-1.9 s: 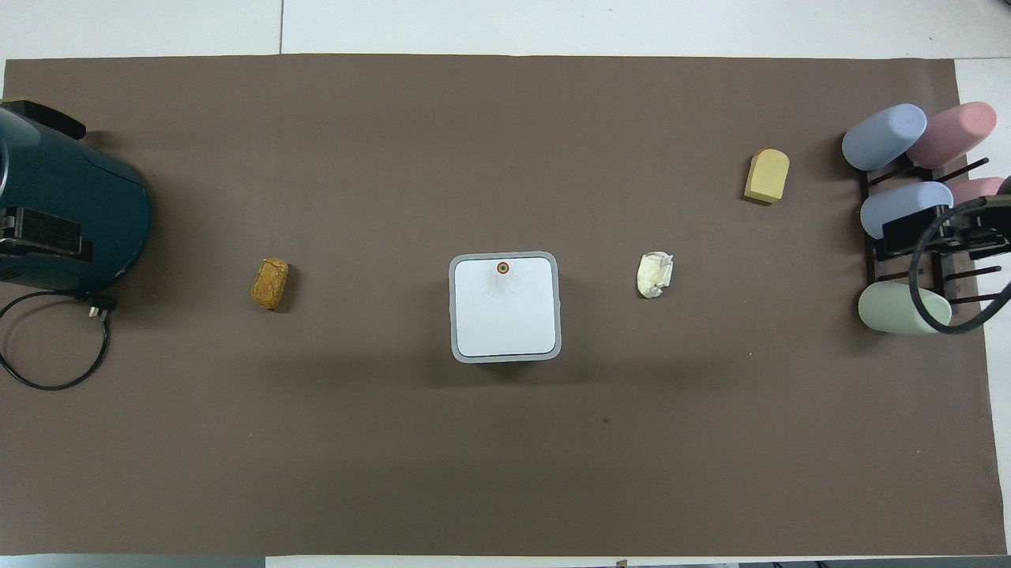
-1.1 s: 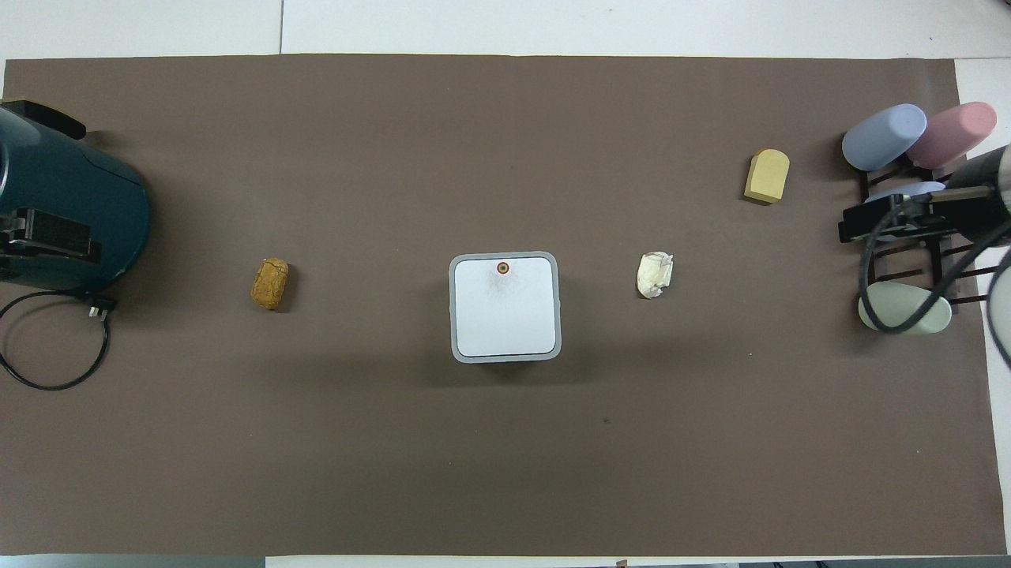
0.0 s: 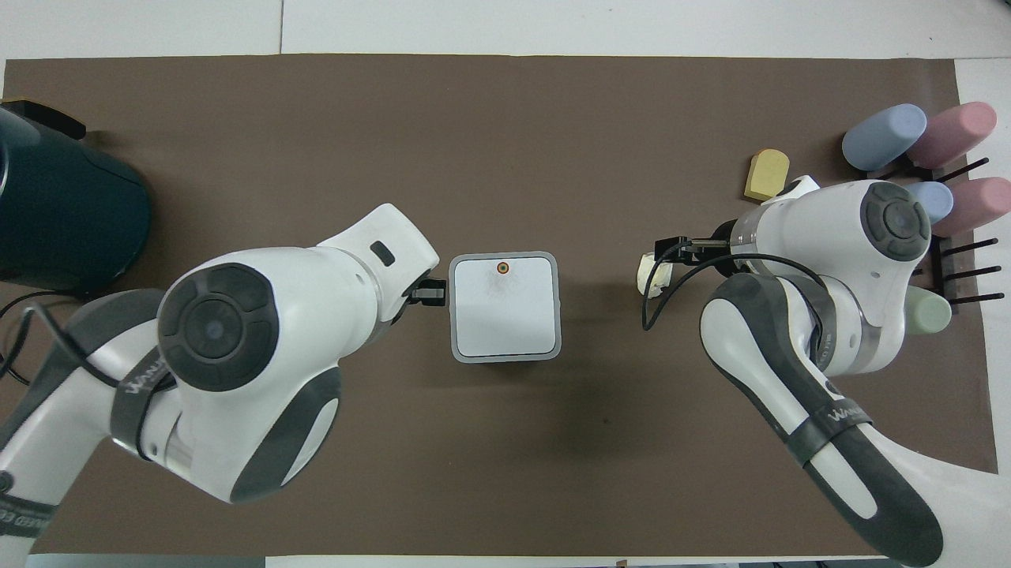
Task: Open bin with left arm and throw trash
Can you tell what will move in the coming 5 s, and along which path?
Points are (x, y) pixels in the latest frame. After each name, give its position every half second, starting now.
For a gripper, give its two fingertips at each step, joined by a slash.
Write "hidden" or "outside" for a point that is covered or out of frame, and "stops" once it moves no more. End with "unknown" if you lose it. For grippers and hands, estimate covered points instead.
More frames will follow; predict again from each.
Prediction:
white bin lid: (504, 306) (504, 306) (504, 306) (504, 311) (505, 327) (505, 342) stops
crumpled white scrap: (654, 275) (654, 275) (654, 275) (671, 263) (649, 255) (550, 258) (498, 288) (510, 303) (498, 304) stops
robot's left gripper: (407, 278)/(406, 278) (483, 268)/(483, 268) (499, 265)/(498, 265) (494, 287)/(493, 287) (402, 346)/(401, 346) (297, 323)/(283, 325) (180, 264)/(105, 273) (104, 225)/(17, 238) (140, 212)/(62, 223) (245, 249)/(182, 254) (294, 281)/(240, 282)
robot's right gripper: (714, 261)/(660, 256) (687, 271)/(645, 267) (667, 272)/(657, 271) (673, 256)/(672, 256) (685, 245)/(684, 245) (560, 249)/(559, 248) (511, 282)/(507, 280) (539, 297)/(491, 271) (699, 191)/(636, 186) (793, 167)/(732, 170) (799, 161)/(742, 162)

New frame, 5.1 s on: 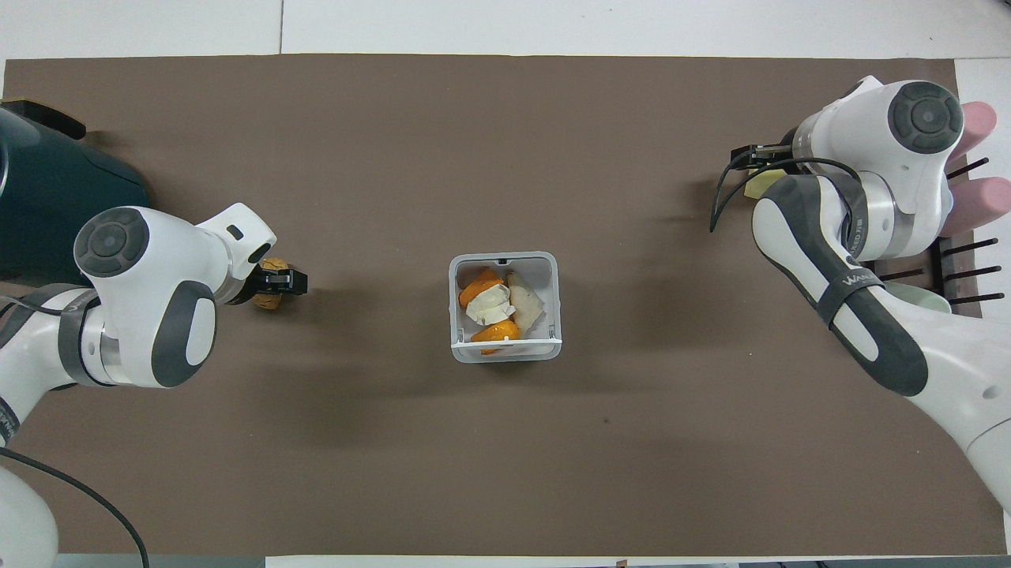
brown nugget: (270, 284) (272, 266) (380, 271) (465, 305) (535, 325) (537, 325) (537, 325) (537, 325) hidden (537, 325) (537, 325)
pale yellow block: (766, 175) (766, 175) (766, 174) (760, 174) (746, 181) (623, 219) (518, 251) (498, 282) (493, 301) (487, 317) (488, 318)
robot's left gripper: (295, 283)/(244, 284) (284, 271)/(258, 271) (386, 268)/(356, 269) (498, 286)/(468, 285) (499, 290)/(433, 291) (330, 256)/(260, 268) (189, 242)/(112, 250) (80, 244)/outside (78, 245)/outside (81, 252)/outside (84, 250)/outside
robot's right gripper: (796, 162)/(740, 163) (792, 177)/(738, 179) (775, 183)/(755, 184) (762, 176)/(757, 177) (745, 190)/(740, 190) (627, 221)/(622, 219) (520, 246)/(516, 242) (502, 277)/(498, 274) (497, 302)/(481, 283) (523, 308)/(477, 263) (640, 254)/(580, 234)

